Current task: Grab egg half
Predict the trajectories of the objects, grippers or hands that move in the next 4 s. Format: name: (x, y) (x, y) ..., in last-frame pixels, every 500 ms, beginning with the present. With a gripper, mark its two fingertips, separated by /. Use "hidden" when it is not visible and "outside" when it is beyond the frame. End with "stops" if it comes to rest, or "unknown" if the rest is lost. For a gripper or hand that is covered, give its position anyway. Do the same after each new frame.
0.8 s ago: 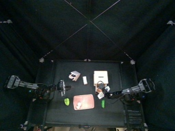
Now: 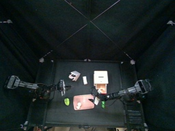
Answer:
robot's right gripper: (89, 100)/(91, 94) (84, 105)/(84, 99) (80, 107)/(81, 101) (79, 108)/(80, 101) stops

